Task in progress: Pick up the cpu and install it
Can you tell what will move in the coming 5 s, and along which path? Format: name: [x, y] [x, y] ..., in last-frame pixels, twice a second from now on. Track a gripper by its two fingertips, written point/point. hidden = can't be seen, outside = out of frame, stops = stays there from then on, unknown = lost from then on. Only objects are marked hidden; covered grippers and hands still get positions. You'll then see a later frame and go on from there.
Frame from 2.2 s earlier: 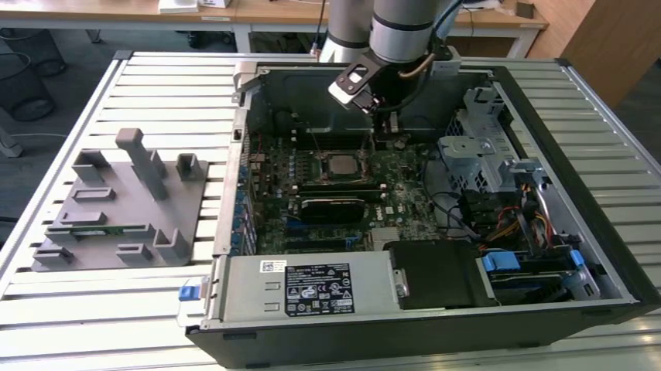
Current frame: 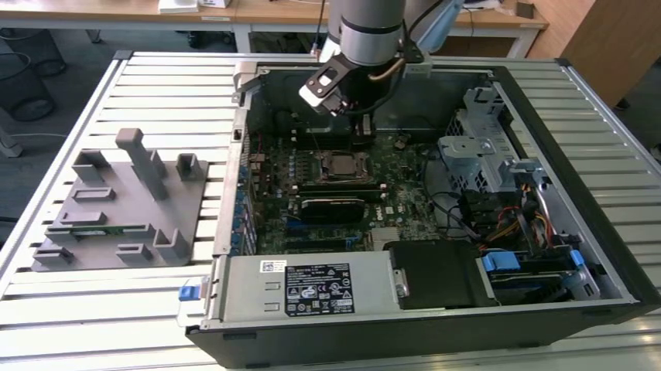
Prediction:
metal CPU socket lever: [357, 139] [354, 141] [351, 143] [348, 144] [347, 146] [345, 148] [344, 149] stops
gripper: [354, 156]/[354, 155] [346, 158]/[346, 157] [342, 159]/[342, 159] [338, 160]/[338, 160] [335, 162]/[335, 162] [332, 164]/[332, 164] stops

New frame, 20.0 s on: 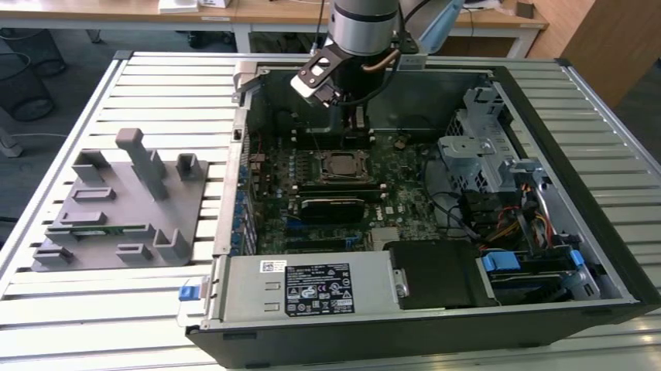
gripper: [347, 150]/[347, 150] [348, 149]/[348, 148] [348, 143]/[348, 143] [349, 136]/[349, 135] stops

